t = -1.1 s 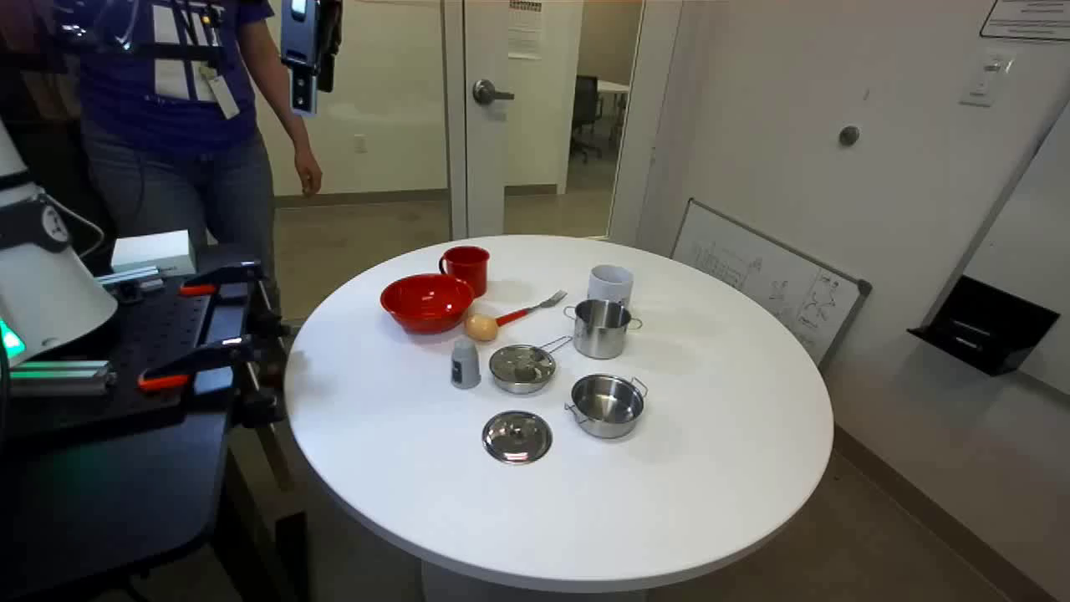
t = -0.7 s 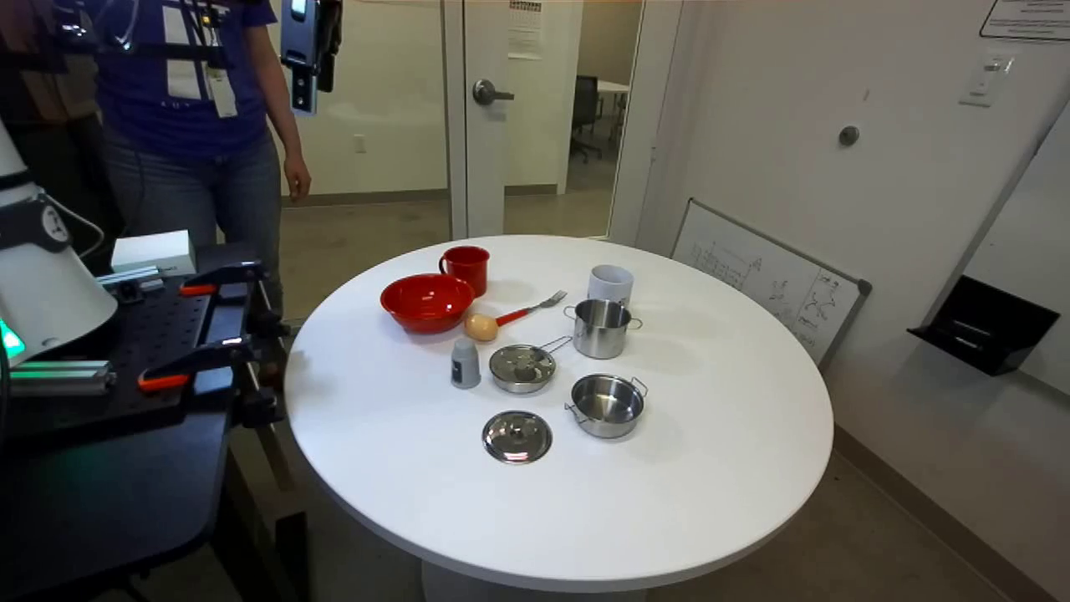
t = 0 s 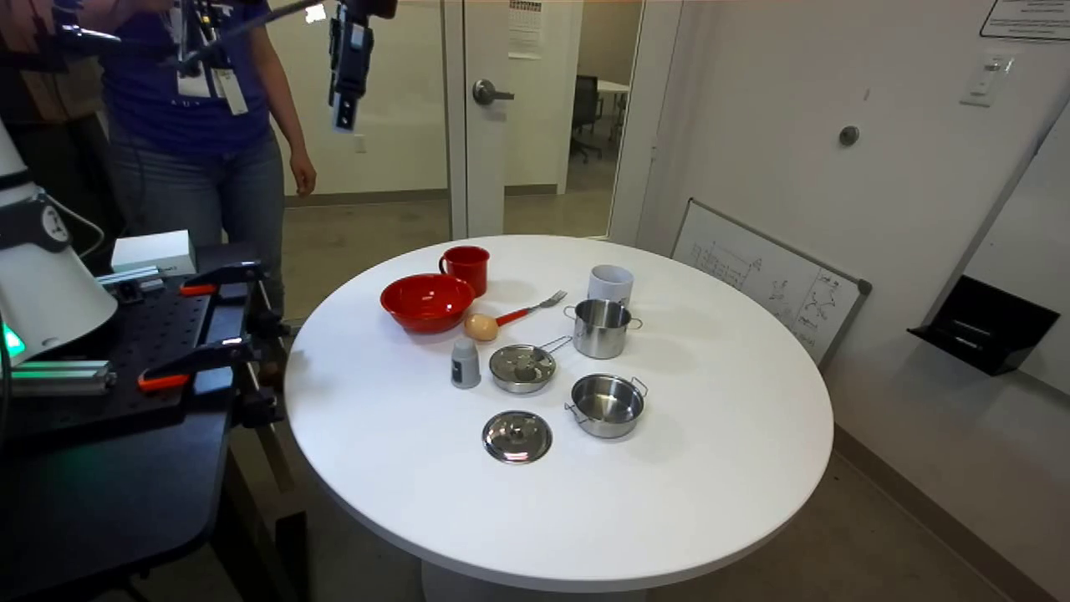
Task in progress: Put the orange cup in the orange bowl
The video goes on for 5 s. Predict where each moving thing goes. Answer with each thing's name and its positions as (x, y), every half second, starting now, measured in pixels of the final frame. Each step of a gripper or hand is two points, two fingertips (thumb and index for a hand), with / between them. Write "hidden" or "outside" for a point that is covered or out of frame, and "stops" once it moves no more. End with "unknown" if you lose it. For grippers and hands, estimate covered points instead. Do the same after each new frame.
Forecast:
human hand on the left: (147, 3)/(169, 5) (202, 16)/(220, 27) (120, 3)/(139, 7) (110, 2)/(129, 5) (116, 2)/(136, 7) (133, 5)/(153, 14) (127, 10)/(147, 20) stops
gripper: (344, 133)/(341, 112) (436, 165)/(412, 146) (479, 194)/(446, 177) (486, 198)/(453, 181) (513, 225)/(480, 209) (519, 242)/(489, 224) (512, 255)/(484, 235) (503, 268)/(478, 246) (494, 275)/(471, 253) (485, 277)/(471, 261) (482, 269)/(480, 267)

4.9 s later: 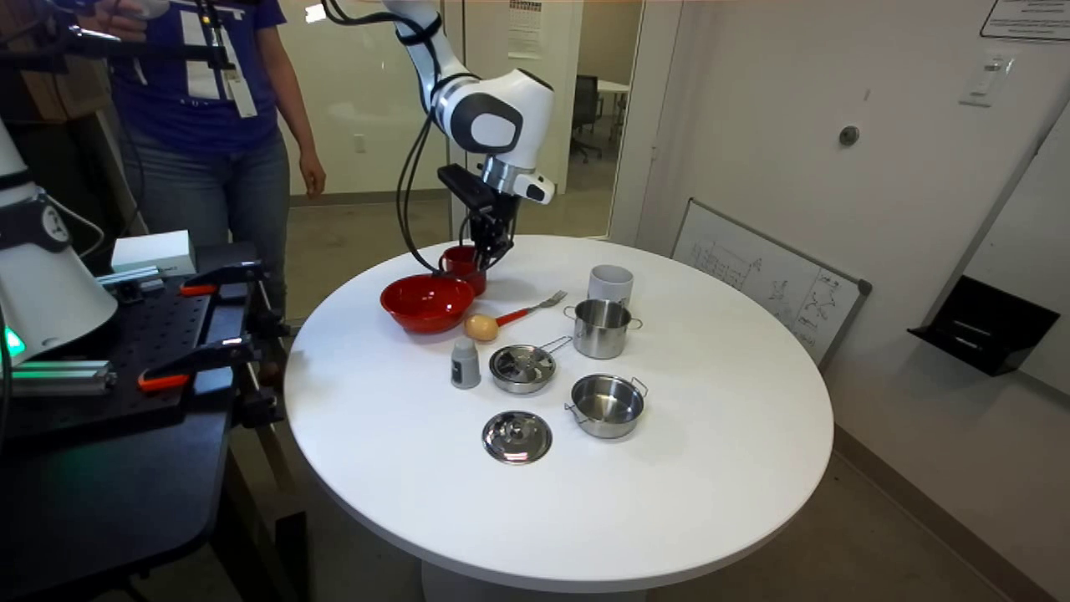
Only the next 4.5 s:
red-orange cup: (463, 271) (469, 269) (484, 259) (478, 241) (463, 246) (445, 257) (428, 268) (430, 282) (427, 290) (426, 291)
human hand on the left: (125, 5)/(147, 17) (111, 4)/(130, 13) (76, 2)/(91, 9) outside outside outside outside outside outside outside
gripper: (482, 272)/(478, 267) (483, 267)/(481, 266) (499, 258)/(497, 256) (490, 240)/(488, 239) (459, 221)/(458, 219) (433, 241)/(432, 239) (429, 268)/(429, 265) (428, 284)/(428, 281) (429, 288)/(430, 281) (432, 294)/(436, 268)

